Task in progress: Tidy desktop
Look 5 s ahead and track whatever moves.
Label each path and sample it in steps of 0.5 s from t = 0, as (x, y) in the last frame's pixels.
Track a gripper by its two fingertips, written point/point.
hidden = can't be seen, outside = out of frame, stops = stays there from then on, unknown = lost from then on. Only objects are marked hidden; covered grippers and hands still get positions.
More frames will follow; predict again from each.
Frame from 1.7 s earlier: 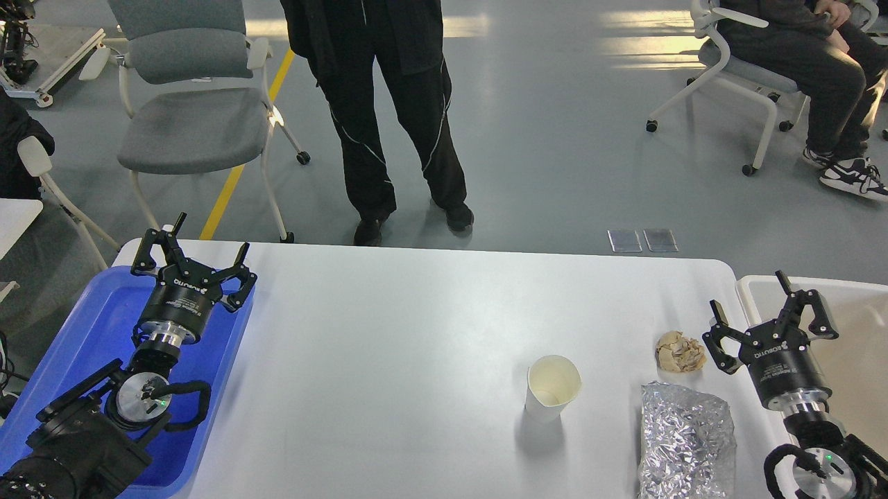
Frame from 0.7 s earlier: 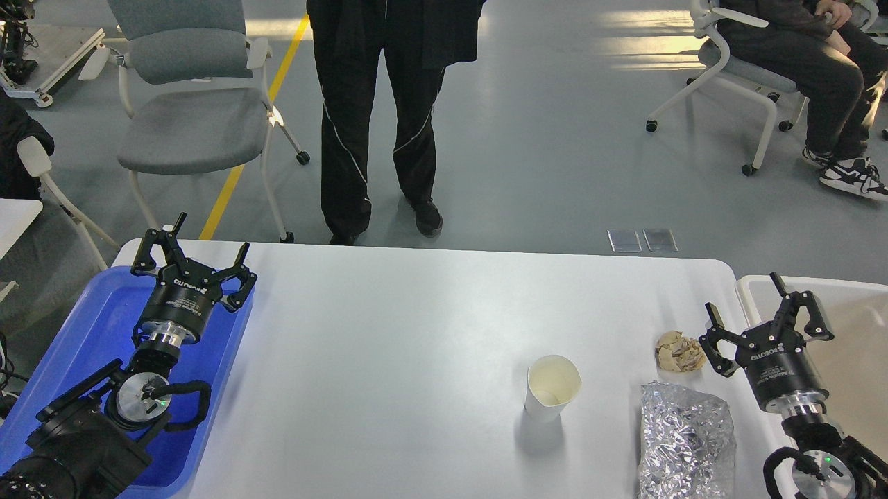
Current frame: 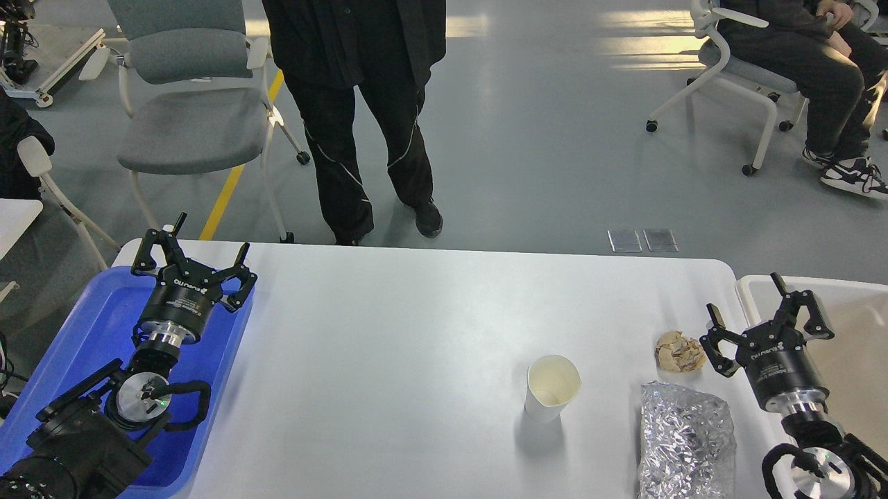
robot's right gripper: (776, 267)/(716, 296) (800, 250)/(739, 285) (789, 227)/(750, 277) (753, 234)/(759, 283) (707, 248)/(732, 284) (648, 335)/(691, 334) (584, 329)/(625, 320) (533, 348)/(576, 343) (531, 359)/(569, 349) (548, 358)/(548, 358) (541, 372)/(541, 372)

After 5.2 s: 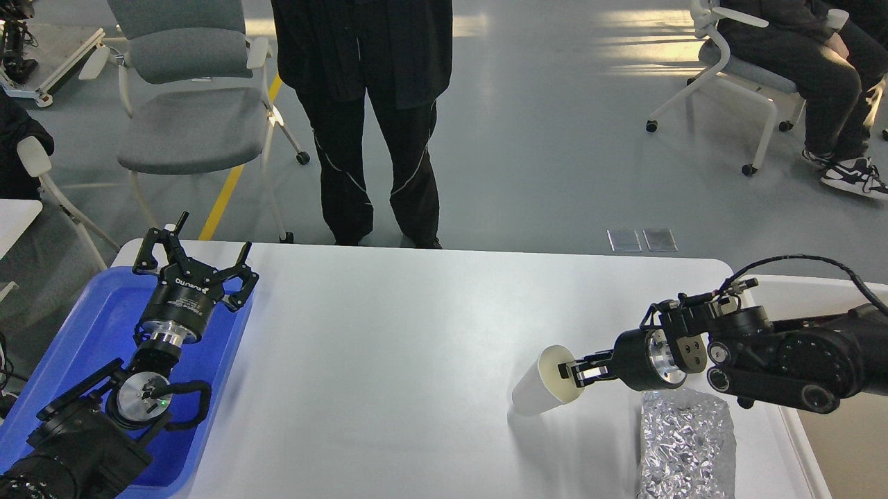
white paper cup: (548, 381) (600, 304) (683, 245) (758, 257) (832, 274) (880, 306) (884, 368) (880, 402) (878, 410) hidden hidden
robot's right gripper: (540, 356)/(540, 356) (593, 282)/(593, 282) (669, 220)/(669, 220) (761, 194)/(761, 194) outside outside outside outside outside outside outside

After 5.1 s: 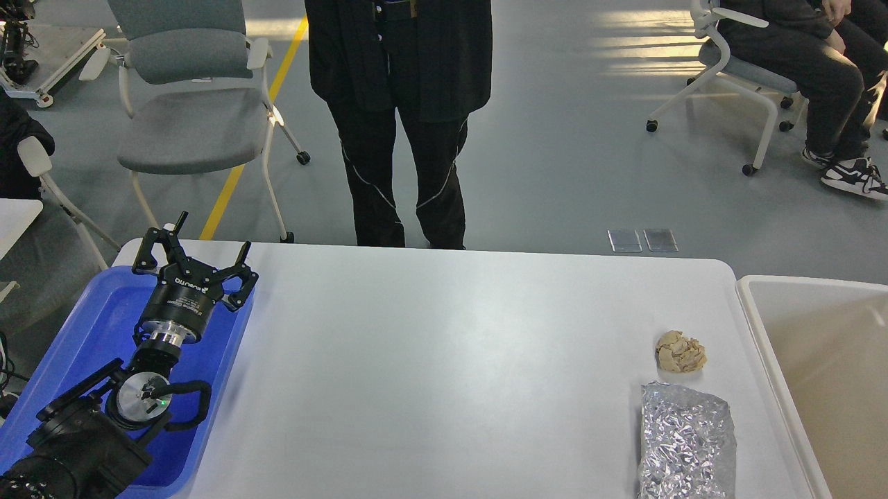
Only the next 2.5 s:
robot's right gripper: outside outside outside (806, 193)/(757, 237) (772, 196)/(717, 232) (774, 229)/(718, 261)

